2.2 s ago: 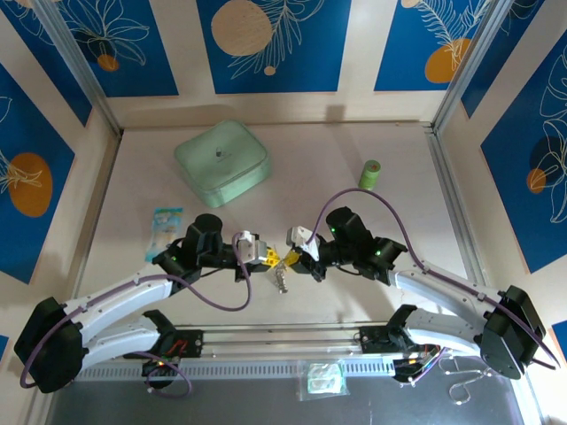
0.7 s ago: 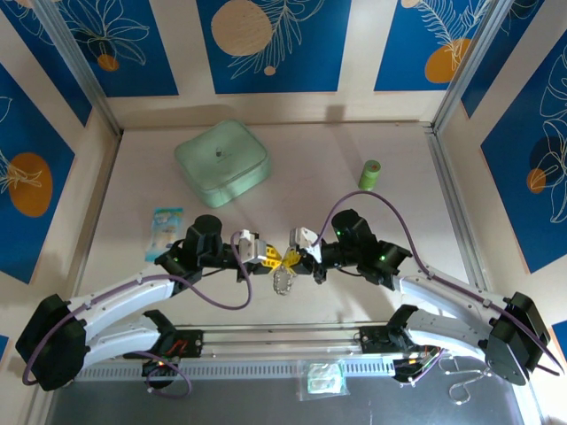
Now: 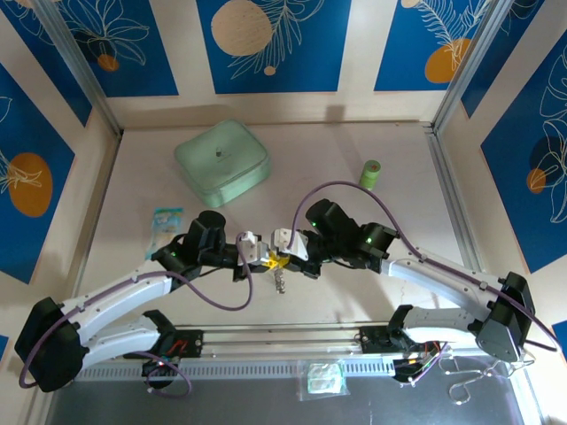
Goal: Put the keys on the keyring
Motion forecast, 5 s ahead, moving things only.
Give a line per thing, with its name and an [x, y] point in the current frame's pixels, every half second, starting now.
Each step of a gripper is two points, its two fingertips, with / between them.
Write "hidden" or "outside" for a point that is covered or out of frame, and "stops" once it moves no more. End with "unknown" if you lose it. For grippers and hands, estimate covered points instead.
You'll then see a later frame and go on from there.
key with yellow tag: [276, 265] [283, 267] [285, 264] [285, 266] [285, 268] [287, 269] [285, 268] [283, 267] [283, 266] [286, 263] [285, 262]
robot's right gripper: [282, 262]/[282, 261] [288, 267]/[290, 257] [284, 263]/[284, 261] [287, 265]/[289, 255] [284, 265]/[285, 258] [285, 261]/[285, 261] [283, 261]/[283, 261] [289, 267]/[290, 257] [287, 265]/[289, 254] [285, 264]/[285, 258] [286, 276]/[289, 262]

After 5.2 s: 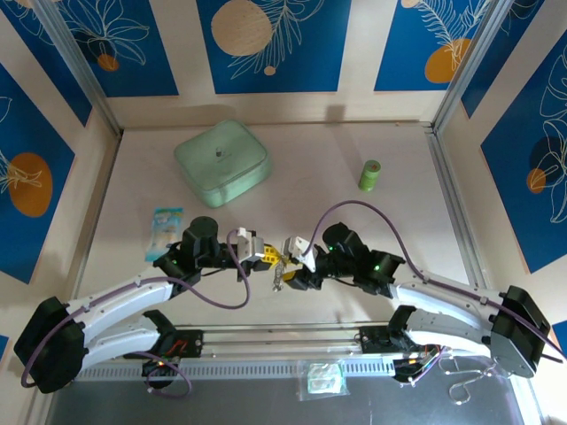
metal keyring plate with small rings: [280, 270] [282, 270] [279, 268] [280, 272] [288, 264] [278, 263] [262, 258] [246, 254] [256, 256] [268, 259] [274, 260]
key with yellow tag: [284, 261] [286, 260] [287, 256] [288, 254] [291, 250] hidden hidden hidden hidden hidden hidden
robot's left gripper: [281, 258]/[281, 258] [281, 258]/[281, 258] [280, 259]/[280, 259] [279, 259]/[279, 259] [279, 246]/[281, 262] [224, 208]/[249, 227] [163, 213]/[196, 211] [160, 217]/[193, 214] [177, 218]/[208, 219] [186, 217]/[217, 220] [188, 216]/[219, 220]
robot's right gripper: [283, 275]/[286, 262] [284, 263]/[286, 257] [288, 256]/[289, 255] [290, 253]/[290, 252] [293, 248]/[293, 248] [283, 249]/[283, 249] [240, 230]/[240, 229] [273, 253]/[273, 253] [303, 260]/[303, 259] [314, 260]/[314, 259] [314, 252]/[317, 243]

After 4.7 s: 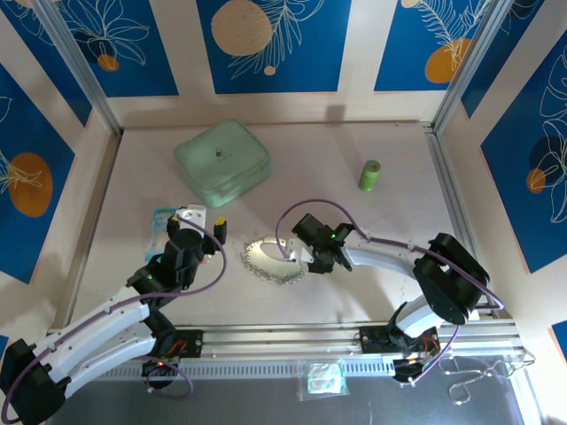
robot's left gripper: [186, 215]/[217, 219] [194, 218]/[224, 223] [217, 227]/[244, 232] [223, 230]/[249, 232] [223, 228]/[248, 231] stops
robot's right gripper: [318, 260]/[319, 253] [301, 243]/[308, 236] [312, 267]/[318, 267] [297, 281]/[304, 282] [293, 279]/[298, 281] [294, 279]/[297, 279] [294, 277]/[296, 277] [302, 279]/[303, 279] [306, 277]/[306, 277] [298, 277]/[304, 276] [296, 270]/[300, 270]

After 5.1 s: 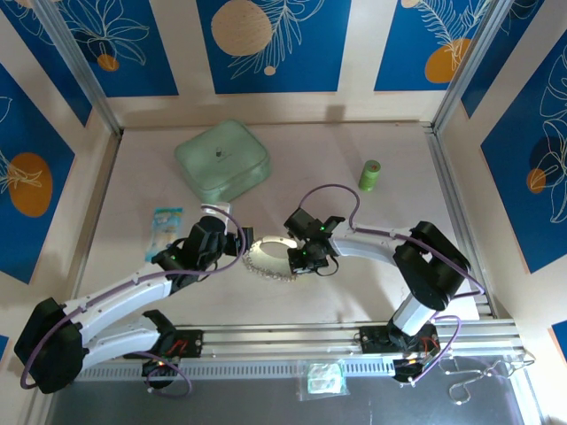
key with yellow tag: [299, 274] [299, 275] hidden hidden [293, 244] [276, 239] [270, 245] [268, 252] stops
robot's left gripper: [221, 225]/[247, 228] [222, 225]/[247, 228] [222, 225]/[247, 228] [224, 211]/[249, 221] [238, 199]/[247, 209] [259, 229]/[263, 238] [269, 241]/[270, 247] [272, 246]/[272, 251] [272, 249]/[272, 249] [267, 245]/[267, 245] [268, 246]/[268, 246]
robot's right gripper: [297, 270]/[300, 269] [298, 270]/[301, 269] [301, 271]/[301, 270] [290, 241]/[291, 241] [281, 222]/[281, 222] [274, 232]/[274, 232] [273, 240]/[273, 239] [272, 245]/[272, 244] [273, 247]/[273, 245] [284, 254]/[286, 243] [276, 253]/[277, 242]

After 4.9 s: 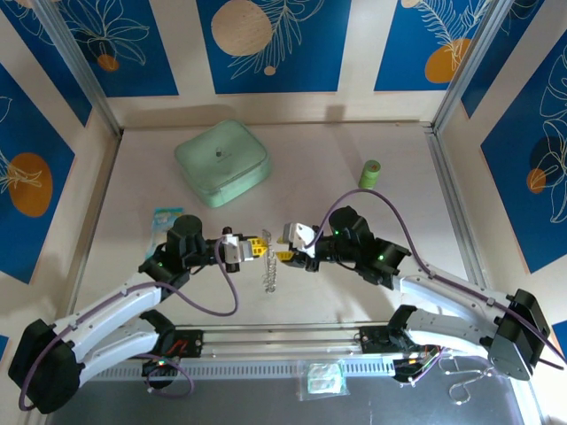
metal keyring plate with small rings: [269, 263] [272, 264] [273, 265] [274, 265] [272, 258] [250, 236] [204, 227] [162, 229] [139, 234] [138, 235] [166, 229]
key with red tag: hidden [201, 259] hidden hidden hidden [201, 259] [201, 259] [201, 259] [201, 259] [203, 258] [229, 263]
robot's left gripper: [267, 246]/[267, 246] [270, 248]/[270, 248] [270, 249]/[270, 249] [269, 250]/[270, 252] [267, 247]/[267, 247] [246, 220]/[246, 220] [195, 209]/[195, 209] [143, 210]/[143, 210] [120, 219]/[120, 219] [120, 222]/[120, 222] [136, 214]/[136, 214]
robot's right gripper: [278, 253]/[279, 242] [274, 251]/[276, 243] [275, 248]/[275, 248] [273, 251]/[273, 251] [283, 252]/[285, 238] [295, 238]/[302, 230] [265, 245]/[272, 236] [226, 251]/[230, 240] [201, 261]/[204, 249] [196, 260]/[198, 251] [230, 272]/[231, 268]

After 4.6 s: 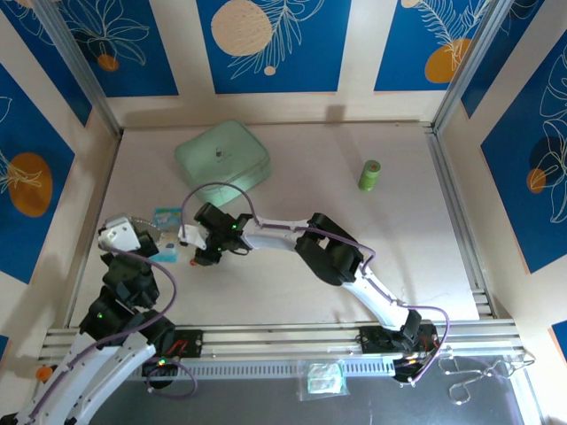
metal keyring plate with small rings: [138, 235] [173, 227] [207, 220] [224, 219] [227, 220] [226, 220] [226, 220] [226, 220] [226, 220] [226, 220] [232, 224]
key with red tag: [203, 258] [235, 264] [267, 270] hidden hidden [279, 274] [280, 274] [280, 274] hidden hidden hidden
robot's left gripper: [121, 221]/[121, 221] [144, 212]/[144, 212] [194, 202]/[194, 202] [215, 202]/[215, 202] stops
robot's right gripper: [198, 260]/[199, 253] [242, 274]/[243, 270] [277, 277]/[279, 269] [280, 274]/[289, 267] [281, 281]/[290, 275] [282, 276]/[289, 273] [284, 273]/[288, 271] [285, 273]/[288, 272] [284, 273]/[287, 272] [285, 273]/[285, 273] [284, 261]/[285, 261]

